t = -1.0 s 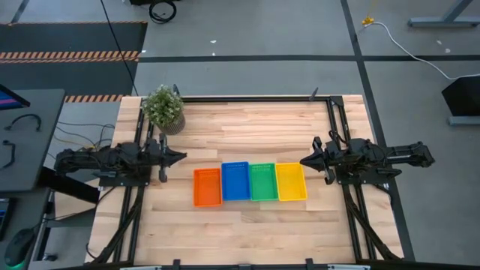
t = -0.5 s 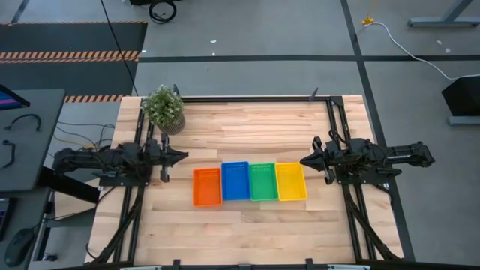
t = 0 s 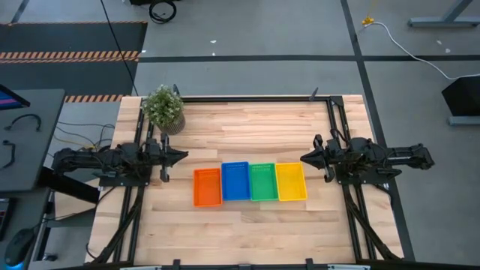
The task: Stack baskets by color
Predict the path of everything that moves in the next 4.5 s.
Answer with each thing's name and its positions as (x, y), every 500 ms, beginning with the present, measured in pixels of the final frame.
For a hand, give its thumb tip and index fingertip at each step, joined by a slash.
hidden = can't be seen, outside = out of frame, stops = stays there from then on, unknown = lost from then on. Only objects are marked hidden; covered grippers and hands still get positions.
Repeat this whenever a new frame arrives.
human hand: outside outside outside outside outside (20, 262)/(11, 237) (23, 256)/(17, 234) (23, 255)/(21, 233) stops

